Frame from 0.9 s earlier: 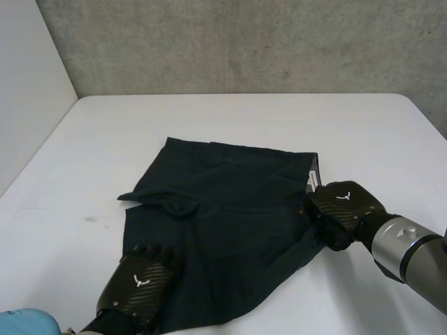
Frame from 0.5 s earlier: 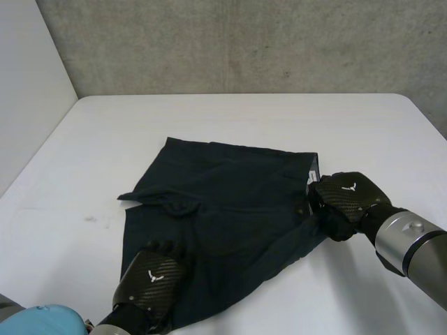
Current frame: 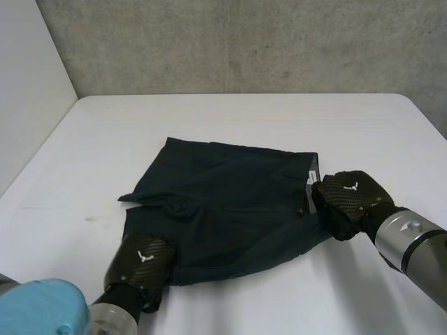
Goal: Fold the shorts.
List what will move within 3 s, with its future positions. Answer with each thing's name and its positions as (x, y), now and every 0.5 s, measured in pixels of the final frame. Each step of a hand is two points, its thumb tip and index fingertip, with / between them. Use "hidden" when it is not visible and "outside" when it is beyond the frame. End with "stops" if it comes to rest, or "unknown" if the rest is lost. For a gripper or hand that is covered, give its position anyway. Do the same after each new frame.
dark shorts: (219, 211) (234, 208) (240, 202) (236, 199) (235, 198) (237, 197) (239, 196)
left robot hand: (166, 267)/(171, 246) (184, 199)/(193, 184) (202, 161)/(212, 140) (185, 162)/(201, 132) (164, 168)/(179, 125) (141, 165)/(155, 103) (127, 162)/(140, 88)
right robot hand: (321, 216)/(316, 202) (329, 195)/(322, 183) (333, 181)/(319, 154) (327, 225)/(307, 172) (332, 231)/(319, 195) (256, 223)/(244, 200) (198, 218)/(185, 201)

